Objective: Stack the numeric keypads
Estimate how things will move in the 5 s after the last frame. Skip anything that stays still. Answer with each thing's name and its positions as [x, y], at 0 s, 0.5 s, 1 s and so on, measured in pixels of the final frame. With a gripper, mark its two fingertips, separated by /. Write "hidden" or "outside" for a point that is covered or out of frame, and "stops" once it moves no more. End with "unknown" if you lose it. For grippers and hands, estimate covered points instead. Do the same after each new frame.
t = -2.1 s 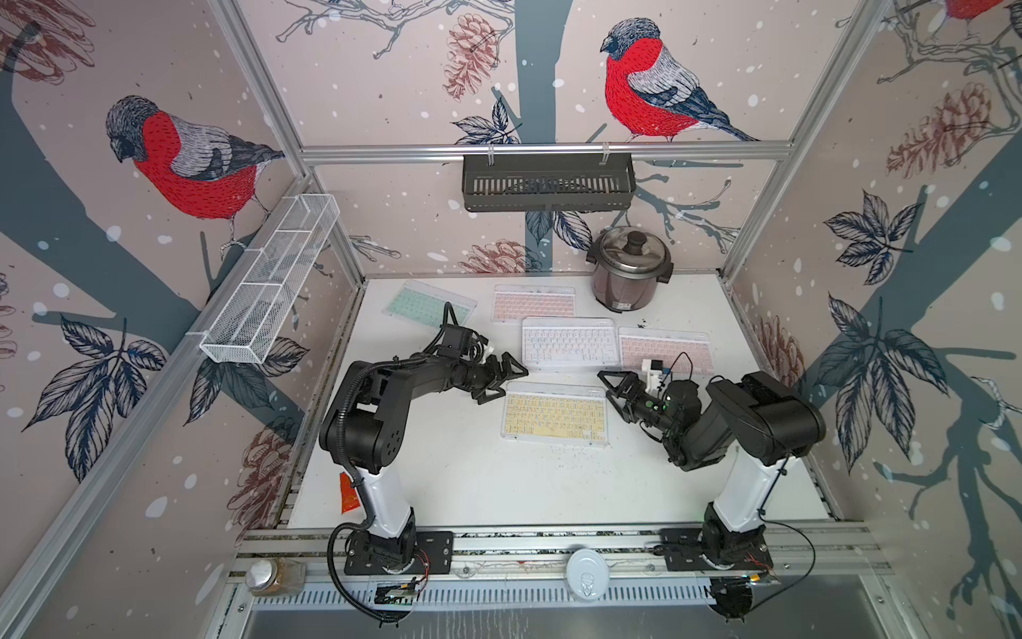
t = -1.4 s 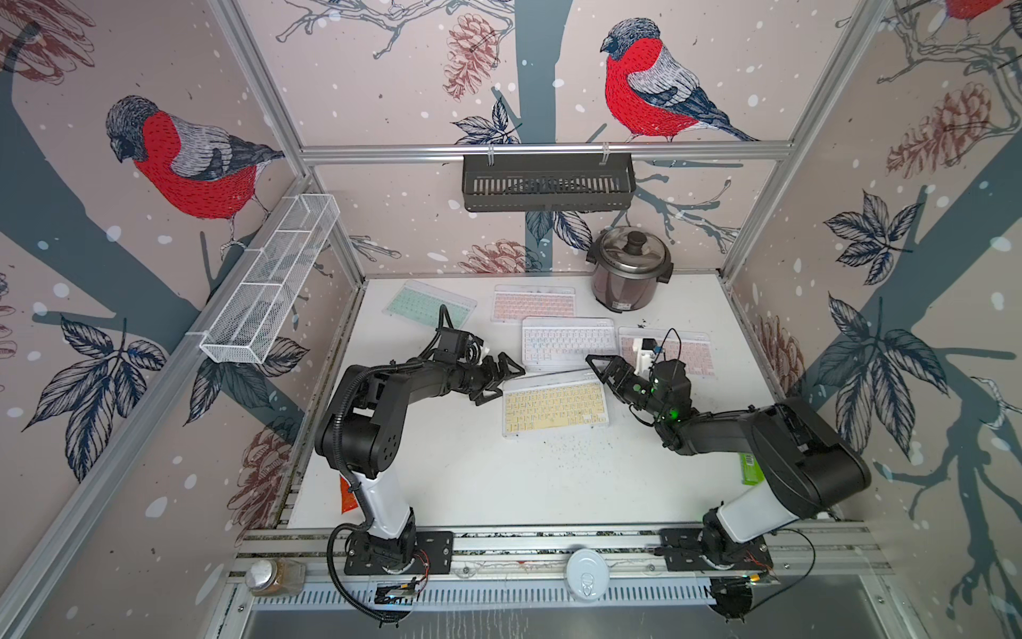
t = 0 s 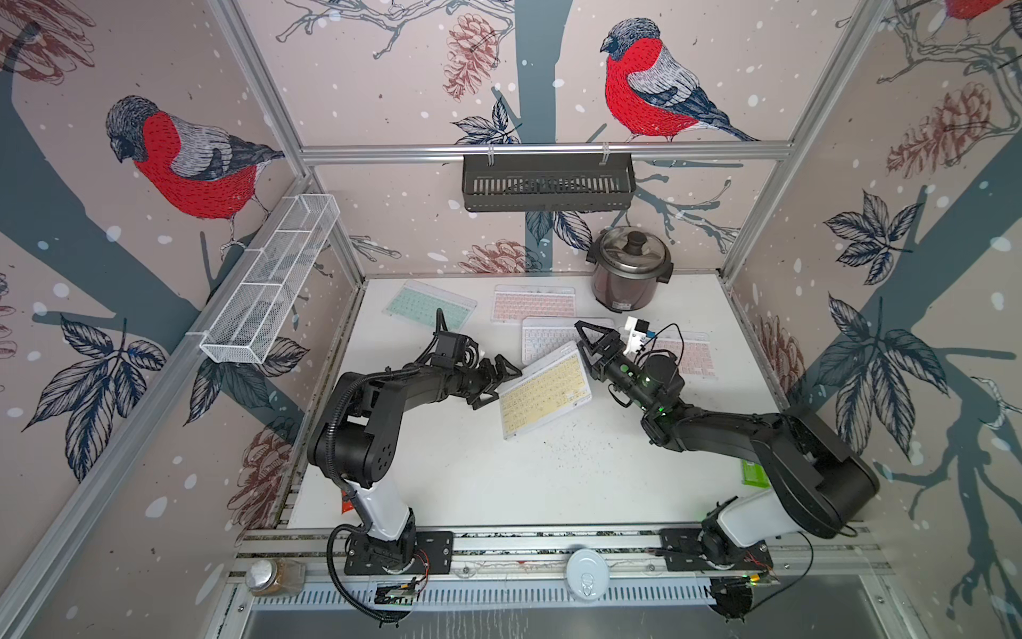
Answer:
yellow keyboard: [545, 391] [541, 401] [538, 403] [540, 409] [542, 416] [553, 393] [567, 352] [573, 334] [572, 335] [569, 340] [568, 345]
robot's left gripper: [501, 395]/[522, 374] [505, 401]/[525, 379] [506, 402]/[526, 380] [506, 401]/[526, 379] [508, 400]/[527, 378] [507, 390]/[526, 368] [501, 335]/[521, 314] [510, 317]/[531, 298] [514, 327]/[536, 309] [518, 340]/[540, 322] [517, 345]/[539, 327]
robot's right gripper: [577, 325]/[578, 344] [559, 343]/[560, 369] [550, 346]/[559, 373] [544, 376]/[563, 391] [563, 393]/[570, 396] [584, 382]/[586, 383] [609, 336]/[610, 337] [611, 320]/[612, 320] [604, 324]/[605, 324] [606, 330]/[611, 330] [606, 329]/[621, 333]

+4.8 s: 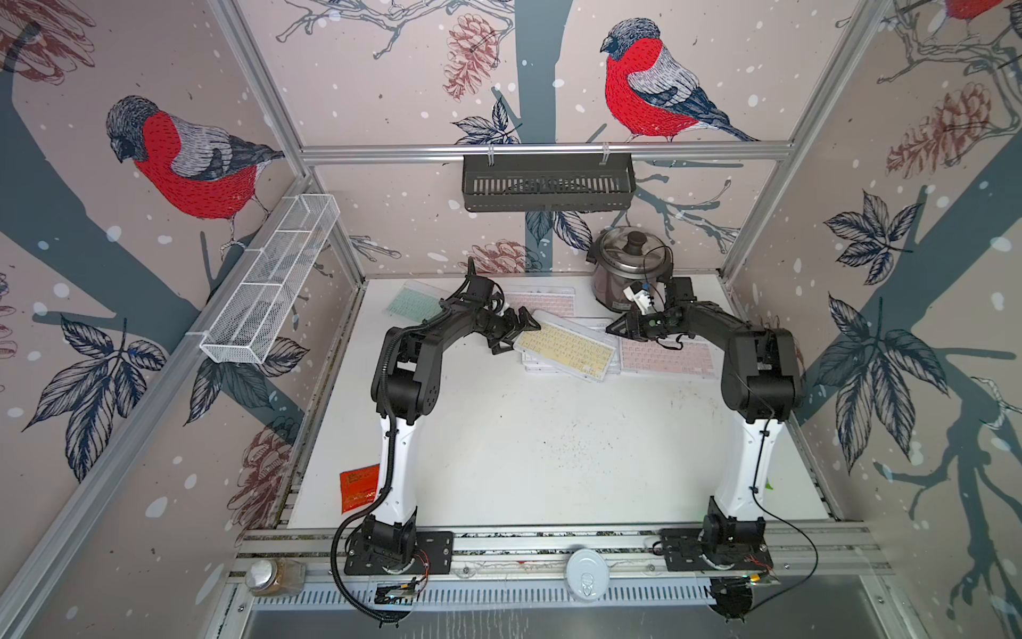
robot's left gripper: [517, 345]/[540, 327] [515, 343]/[538, 325] [513, 347]/[536, 329] [512, 344]/[535, 326] [511, 317]/[537, 303] [518, 301]/[545, 298] [539, 298]/[563, 299] [545, 301]/[569, 304] stops
robot's right gripper: [607, 330]/[614, 332] [598, 342]/[624, 344] [583, 388]/[618, 381] [603, 378]/[640, 376] [615, 365]/[652, 366] stops

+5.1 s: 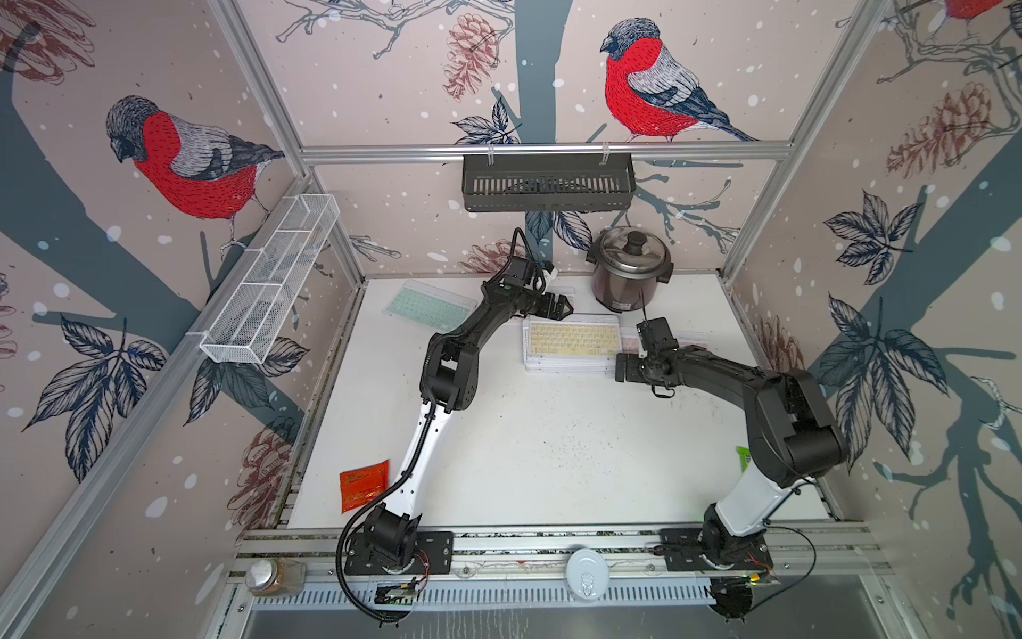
pink keyboard: [667, 351] [667, 351] [667, 351] [667, 351] [667, 351] [667, 352] [667, 353] [667, 355] [667, 369] [667, 384] [667, 398]
robot's left gripper: [547, 305]/[572, 309] [545, 299]/[571, 303] [495, 320]/[524, 312] [520, 326]/[545, 311] [525, 326]/[550, 311] [518, 326]/[544, 311] [512, 345]/[540, 331] [524, 352]/[552, 338] [530, 358]/[558, 345] [531, 363]/[559, 350] [542, 369]/[570, 357]
robot's right gripper: [619, 370]/[655, 374] [621, 364]/[658, 368] [636, 339]/[672, 347] [622, 331]/[657, 334] [618, 329]/[653, 331] [636, 326]/[672, 331] [682, 337]/[717, 352] [680, 319]/[713, 333] [675, 342]/[710, 356] [656, 334]/[690, 345] [655, 360]/[691, 371]

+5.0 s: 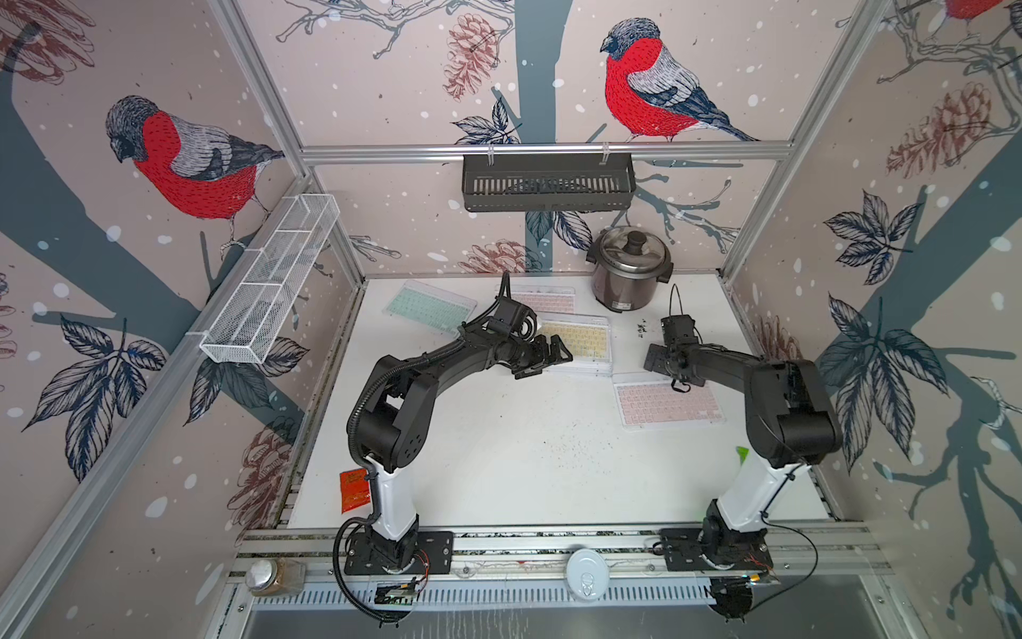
pink keyboard: [667, 399] [667, 399] [669, 401] [687, 401] [667, 414] [634, 423] [631, 425] [628, 424] [625, 423] [609, 417] [589, 409]
robot's left gripper: [543, 369]/[571, 357] [568, 386]/[597, 375] [617, 399]/[646, 392] [632, 415]/[661, 407] [598, 414]/[626, 403] [576, 421]/[604, 409] [532, 406]/[558, 390] [562, 429]/[588, 415] [570, 428]/[594, 411] [536, 402]/[558, 383] [523, 390]/[550, 375]
robot's right gripper: [656, 362]/[693, 373] [704, 369]/[741, 391] [695, 367]/[730, 386] [696, 363]/[730, 384] [673, 376]/[709, 393] [631, 381]/[667, 396] [623, 374]/[657, 390] [679, 388]/[712, 412] [645, 394]/[677, 413] [607, 396]/[639, 411] [630, 384]/[658, 403]

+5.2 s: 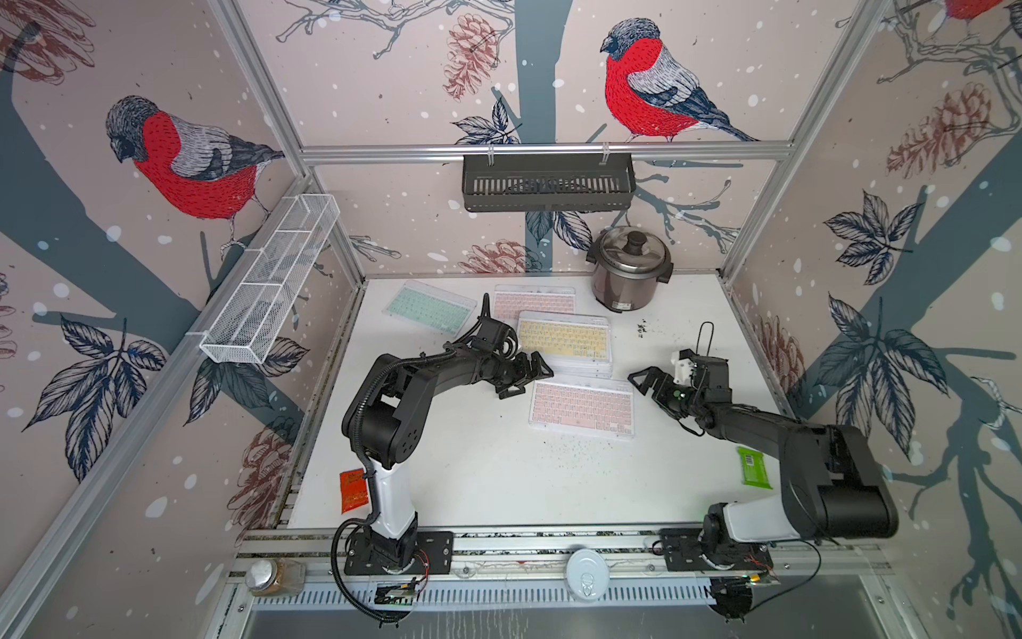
robot's right gripper: [630, 377]/[652, 395] [624, 372]/[636, 390] [627, 367]/[639, 386] [624, 368]/[636, 386] [625, 369]/[637, 387] [621, 375]/[636, 392] [625, 377]/[638, 390] [628, 377]/[638, 386] [629, 370]/[638, 377] [623, 366]/[630, 377] [625, 364]/[629, 368]

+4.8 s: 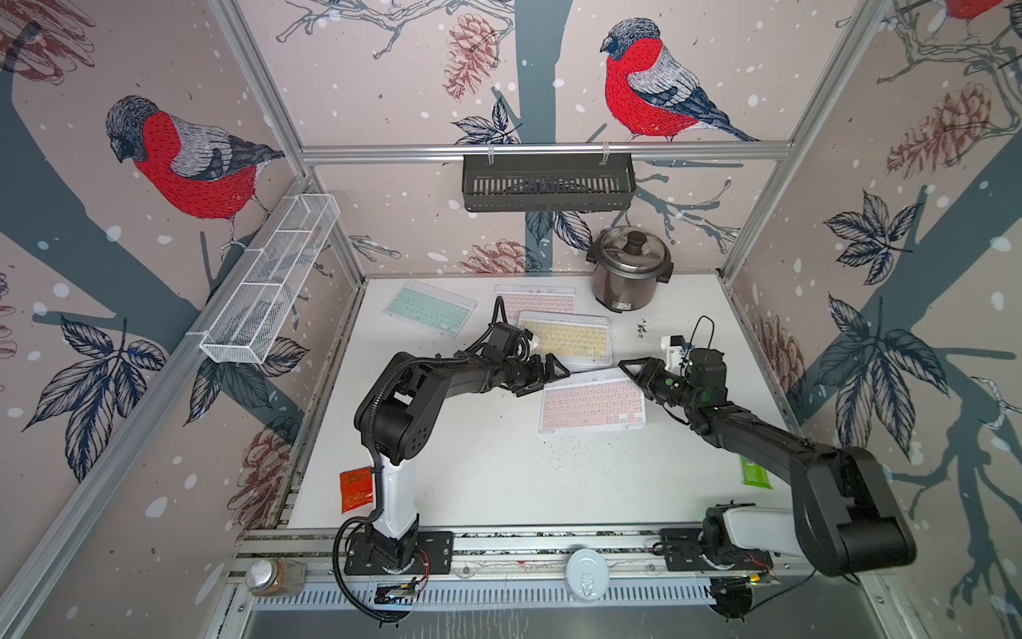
pink keyboard: [592, 401] [597, 401] [588, 361] [578, 342] [571, 331] stops
robot's left gripper: [542, 389]/[567, 377] [532, 393]/[558, 379] [505, 348]/[531, 332] [507, 344]/[533, 328] [509, 344]/[534, 328] [510, 347]/[535, 330] [510, 347]/[535, 330] [511, 348]/[536, 331] [513, 349]/[538, 332] [517, 320]/[546, 307] [449, 308]/[480, 294]
robot's right gripper: [621, 363]/[626, 370] [631, 365]/[633, 366] [625, 326]/[626, 327] [616, 307]/[616, 308] [610, 306]/[610, 308] [604, 310]/[604, 313] [601, 303]/[603, 317] [597, 301]/[605, 318] [586, 302]/[605, 316] [589, 316]/[613, 329] [600, 320]/[624, 334]

